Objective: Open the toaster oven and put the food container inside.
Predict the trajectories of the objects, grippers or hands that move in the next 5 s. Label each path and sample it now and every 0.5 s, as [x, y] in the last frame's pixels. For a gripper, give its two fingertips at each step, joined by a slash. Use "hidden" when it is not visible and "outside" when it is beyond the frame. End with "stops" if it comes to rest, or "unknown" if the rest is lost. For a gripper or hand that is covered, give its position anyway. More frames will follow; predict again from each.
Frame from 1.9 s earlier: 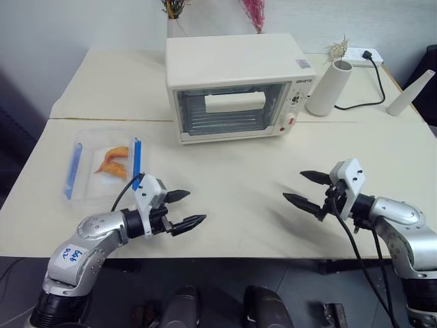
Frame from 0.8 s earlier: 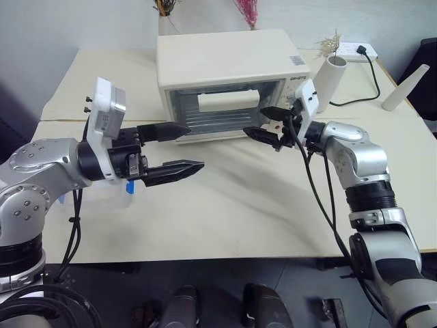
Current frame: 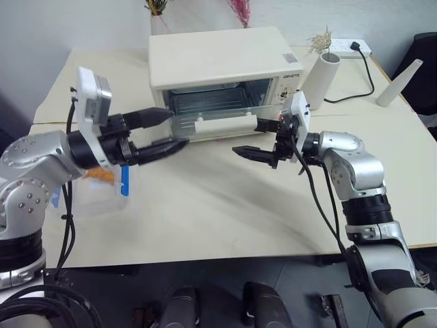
glass toaster oven door with white handle: [222, 121] [221, 125] [228, 133] [230, 154] [230, 160] [231, 161] [233, 161] [234, 161] [233, 161] stops
clear food container with blue clips: [90, 174] [89, 174] [95, 170] [96, 169] [96, 169] [99, 168] [102, 166] [105, 163] [108, 160] [118, 166] [147, 161]
left gripper: [174, 113]/[189, 141] [173, 100]/[177, 107] [188, 121]/[190, 124] [198, 160]/[199, 163] [192, 155]/[193, 159] [154, 143]/[162, 151] [115, 170]/[120, 178] [104, 181]/[107, 188] [95, 182]/[98, 187] [86, 173]/[90, 179] [114, 150]/[113, 158]
right gripper: [246, 123]/[232, 149] [245, 128]/[230, 153] [265, 138]/[250, 163] [296, 144]/[283, 173] [299, 134]/[287, 167] [289, 133]/[281, 167] [279, 136]/[274, 170] [278, 137]/[273, 171] [282, 136]/[275, 170] [286, 133]/[278, 167] [298, 135]/[287, 166]

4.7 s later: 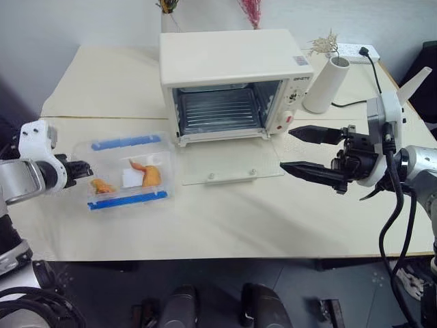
clear food container with blue clips: [124, 171] [163, 154] [188, 153] [213, 152] [231, 150] [233, 153] [236, 156] [229, 152] [224, 149] [220, 139] [216, 115]
left gripper: [89, 166]/[93, 173] [130, 139]/[127, 148] [157, 137]/[155, 145] [184, 135]/[184, 141] [204, 136]/[204, 141] [198, 163]/[199, 167] [192, 191]/[193, 194] [200, 191]/[201, 194] [205, 184]/[207, 187] [205, 170]/[207, 173] [209, 145]/[210, 148]
right gripper: [288, 132]/[279, 165] [305, 137]/[292, 167] [309, 140]/[296, 169] [313, 142]/[299, 171] [313, 150]/[299, 176] [293, 178]/[285, 193] [274, 205]/[272, 210] [268, 184]/[268, 187] [264, 175]/[264, 177] [251, 165]/[251, 168] [248, 142]/[248, 145]

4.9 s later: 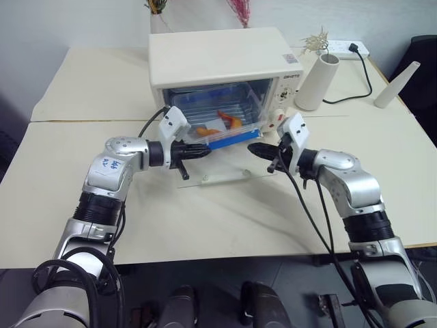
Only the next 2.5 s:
glass toaster oven door with white handle: [224, 162] [221, 161] [218, 161] [221, 161] [220, 150] [215, 107]
clear food container with blue clips: [217, 116] [214, 111] [210, 107] [213, 109] [213, 108] [213, 105]
left gripper: [210, 148]/[211, 151] [206, 133]/[208, 136] [197, 126]/[198, 129] [145, 136]/[154, 161] [141, 138]/[150, 176] [135, 132]/[146, 167]
right gripper: [248, 146]/[248, 148] [247, 130]/[247, 133] [252, 124]/[252, 126] [273, 178]/[273, 180] [265, 164]/[264, 167] [279, 100]/[279, 103]

